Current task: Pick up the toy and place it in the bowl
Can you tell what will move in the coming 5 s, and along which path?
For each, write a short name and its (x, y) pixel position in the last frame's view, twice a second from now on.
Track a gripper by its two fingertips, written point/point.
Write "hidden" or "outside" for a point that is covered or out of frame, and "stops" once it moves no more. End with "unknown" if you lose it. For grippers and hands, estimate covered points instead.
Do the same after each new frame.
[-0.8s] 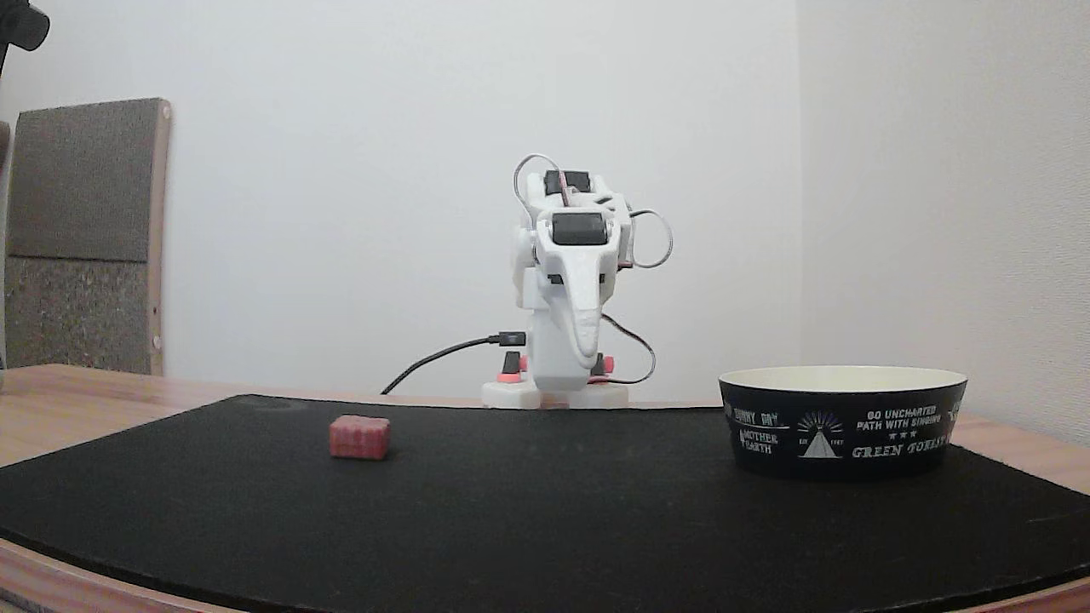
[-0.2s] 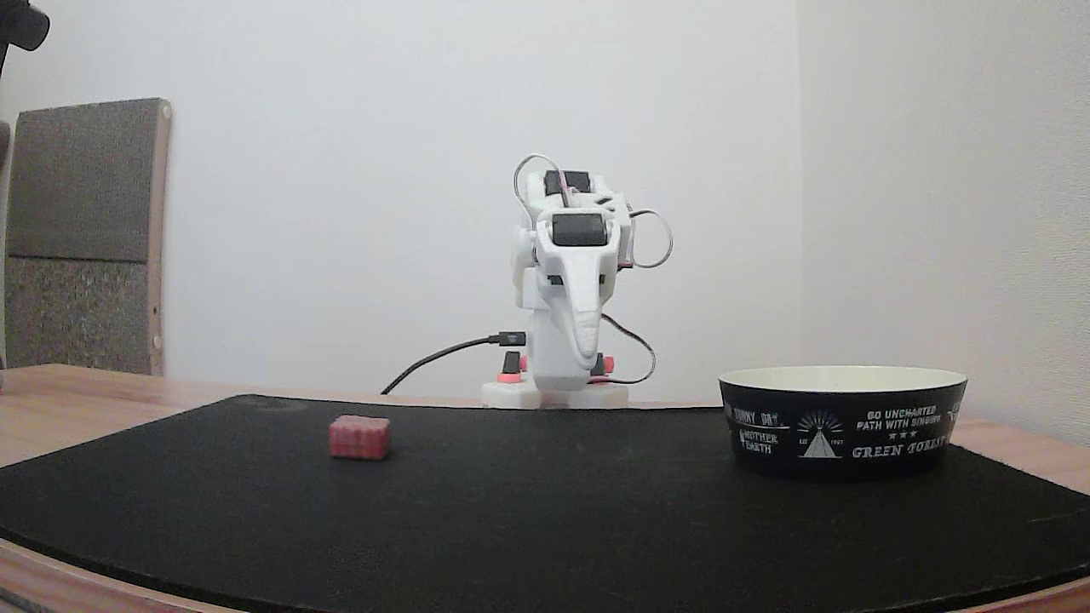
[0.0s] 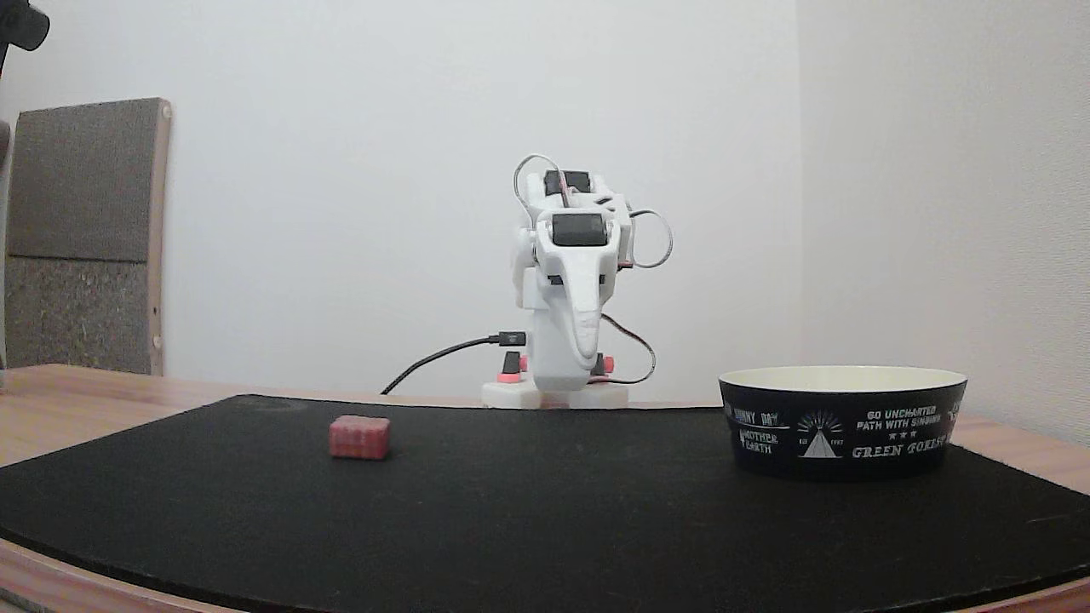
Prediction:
red toy block: (359, 438) (359, 438) (359, 438) (359, 438) (359, 438) (359, 438) (359, 438) (359, 438) (356, 436) (669, 305) (843, 313)
white robot gripper: (586, 354)/(586, 366) (586, 354)/(586, 366) (586, 250)/(584, 366) (407, 246)/(422, 339) (228, 242)/(259, 312) (332, 390)/(356, 409) (347, 431)/(370, 436) (346, 450)/(366, 443) (341, 451)/(363, 441) (698, 298)/(657, 327) (877, 293)/(819, 346)

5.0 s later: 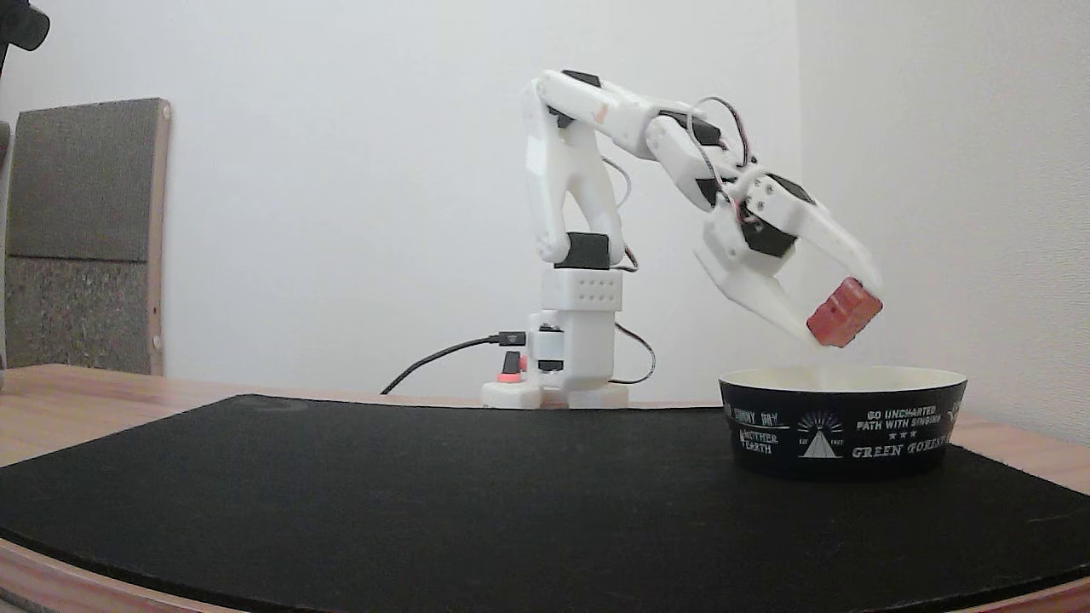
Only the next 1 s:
red toy block: (843, 313) (863, 357) (883, 401)
white robot gripper: (877, 293)/(819, 346) (746, 315)/(712, 350) (615, 337)/(605, 354)

